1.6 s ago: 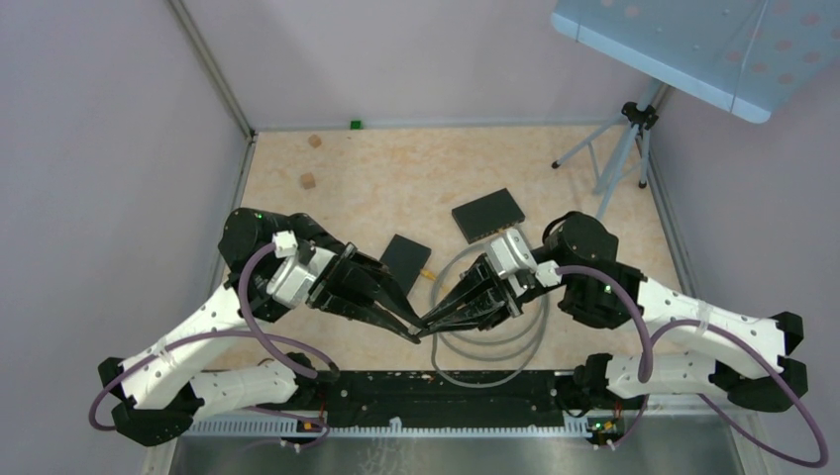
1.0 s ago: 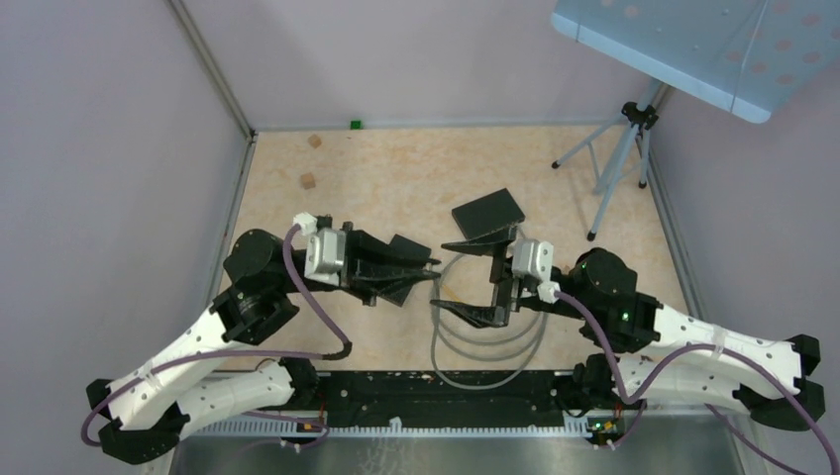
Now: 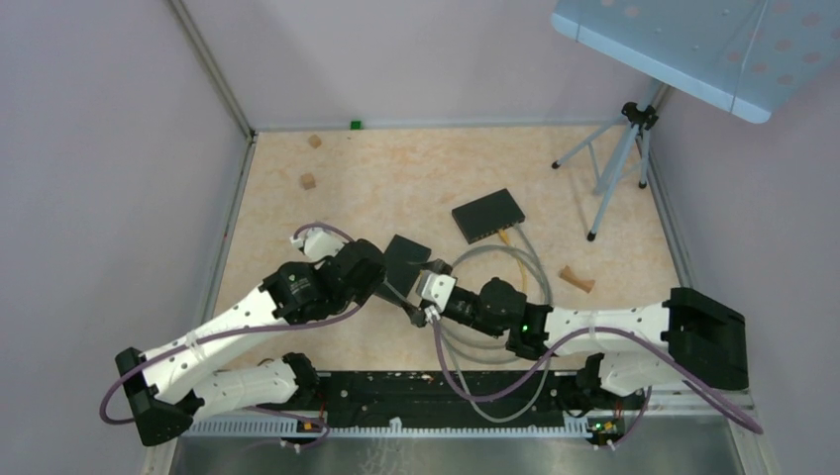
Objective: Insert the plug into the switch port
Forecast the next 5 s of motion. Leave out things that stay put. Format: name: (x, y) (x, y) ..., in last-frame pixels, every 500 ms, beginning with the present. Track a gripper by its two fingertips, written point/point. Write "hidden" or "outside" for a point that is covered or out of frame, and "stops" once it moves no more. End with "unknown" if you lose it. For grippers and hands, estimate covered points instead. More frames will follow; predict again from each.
robot's left gripper: (379, 273)/(381, 271) (374, 275)/(376, 273) (374, 275)/(376, 273) (365, 279)/(381, 259) (343, 247)/(368, 235) (343, 259)/(373, 248) (365, 237)/(391, 242) (394, 247)/(404, 294) (406, 253)/(407, 298) (411, 266)/(409, 296) (413, 272)/(411, 288)
robot's right gripper: (393, 294)/(405, 263) (378, 292)/(384, 276) (379, 285)/(384, 274) (386, 279)/(387, 277) (413, 282)/(414, 280) (425, 281)/(426, 280) (431, 288)/(431, 286) (440, 265)/(440, 262) (424, 279)/(424, 276) (414, 279)/(414, 277) (410, 280)/(409, 278)

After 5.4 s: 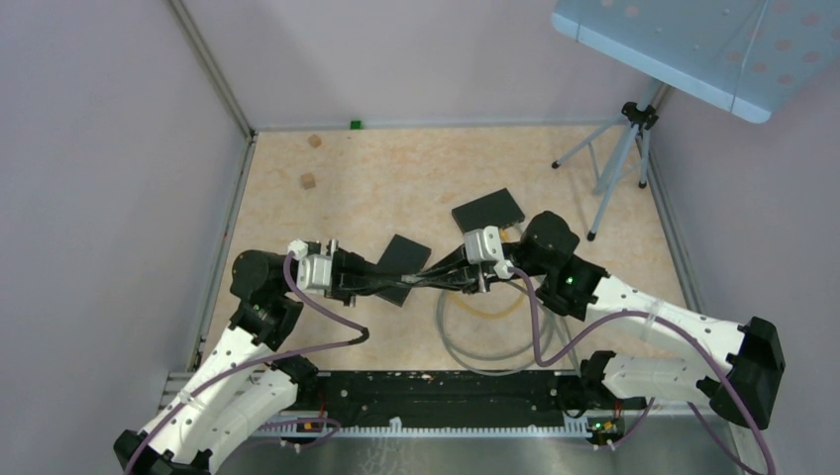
robot's left gripper: (412, 278)/(412, 278) (411, 276)/(411, 276) (412, 276)/(412, 276) (412, 273)/(412, 274) (398, 219)/(418, 247) (367, 257)/(393, 258) (359, 259)/(387, 259) (366, 267)/(392, 266) (369, 266)/(391, 265) stops
robot's right gripper: (409, 282)/(409, 280) (409, 282)/(407, 265) (412, 283)/(411, 270) (413, 278)/(413, 275) (427, 277)/(428, 275) (428, 293)/(429, 291) (419, 297)/(420, 296) (423, 296)/(423, 295) (416, 293)/(416, 292) stops

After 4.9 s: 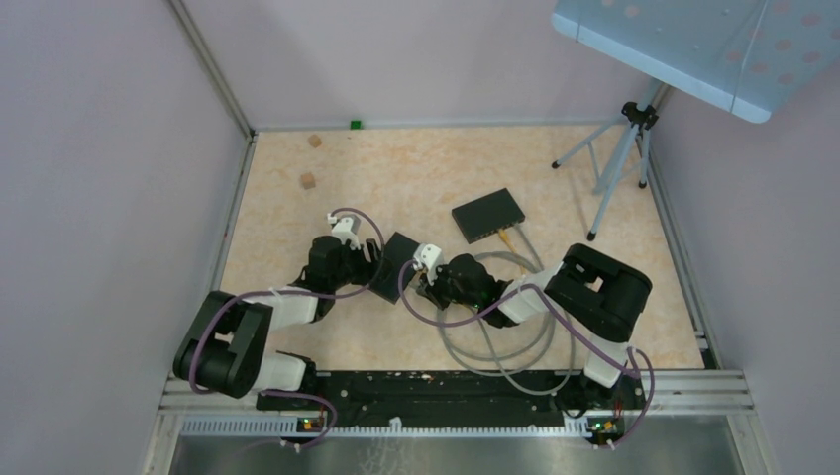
black network switch: (396, 268) (396, 268) (396, 268) (397, 267) (400, 266) (403, 264) (405, 260) (406, 253) (408, 247) (405, 256) (403, 263)
robot's left gripper: (373, 264)/(394, 264) (373, 264)/(394, 264) (374, 263)/(394, 263) (375, 263)/(394, 263) (376, 263)/(394, 263) (378, 260)/(396, 260) (382, 261)/(400, 262) (382, 256)/(400, 258) (391, 260)/(408, 263) (379, 261)/(405, 265) (376, 261)/(401, 264)
robot's right gripper: (418, 289)/(418, 288) (418, 290)/(418, 289) (415, 291)/(416, 290) (416, 290)/(417, 289) (417, 288)/(418, 287) (417, 284)/(418, 283) (421, 283)/(422, 282) (420, 280)/(421, 279) (431, 261)/(432, 260) (420, 283)/(420, 282) (419, 285)/(419, 284)

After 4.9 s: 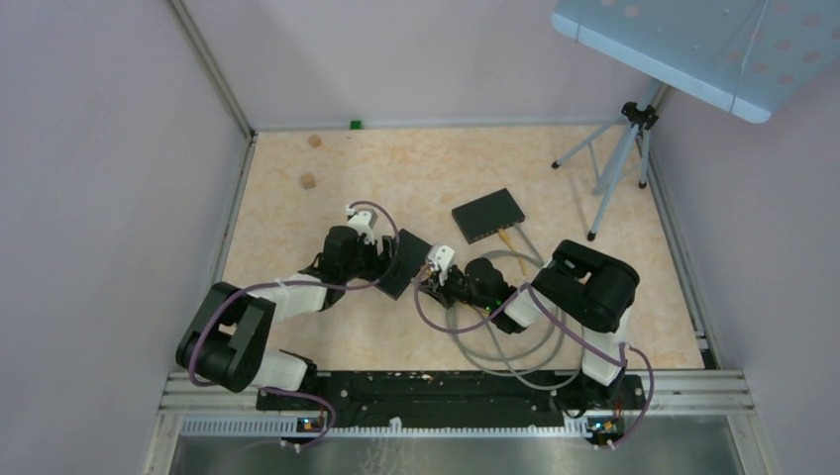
robot's left gripper: (376, 261)/(402, 264) (376, 259)/(401, 262) (377, 257)/(399, 260) (378, 256)/(399, 259) (381, 255)/(402, 259) (379, 253)/(400, 256) (377, 252)/(398, 254) (376, 255)/(403, 258) (371, 228)/(398, 246) (411, 286)/(416, 330) (424, 295)/(425, 329)
robot's right gripper: (418, 286)/(419, 285) (416, 285)/(417, 284) (415, 283)/(416, 282) (417, 281)/(417, 280) (419, 280)/(420, 279) (417, 277)/(417, 276) (416, 275)/(417, 274) (426, 285)/(426, 284) (432, 280)/(433, 278) (435, 302)/(435, 300) (433, 317)/(433, 315)

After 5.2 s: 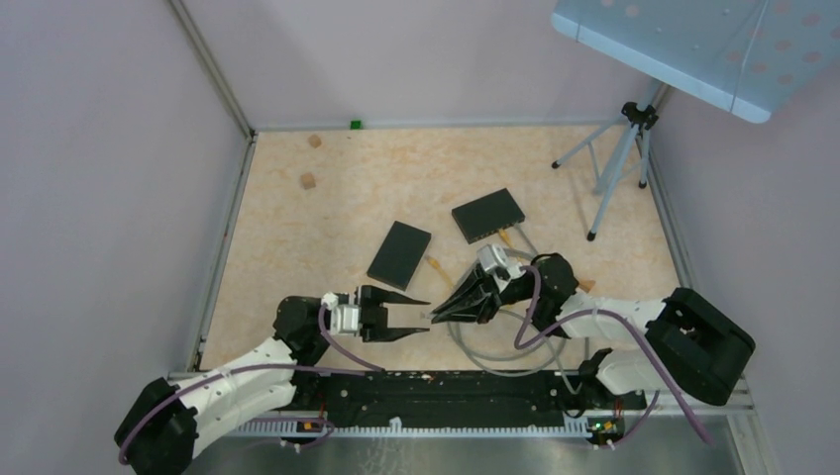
robot's left gripper: (430, 304)/(429, 327) (431, 310)/(431, 322) (433, 317)/(433, 317) (423, 297)/(423, 297) (413, 290)/(413, 290) (415, 294)/(415, 294) (413, 287)/(416, 296) (380, 261)/(398, 297) (366, 251)/(391, 269) (364, 256)/(390, 260) (384, 243)/(405, 250)
robot's right gripper: (430, 316)/(430, 314) (428, 316)/(428, 314) (428, 317)/(427, 315) (432, 299)/(433, 275) (424, 307)/(424, 283) (415, 301)/(415, 287) (414, 298)/(414, 296) (426, 278)/(426, 276) (433, 278)/(434, 276) (431, 282)/(431, 280) (421, 276)/(422, 274)

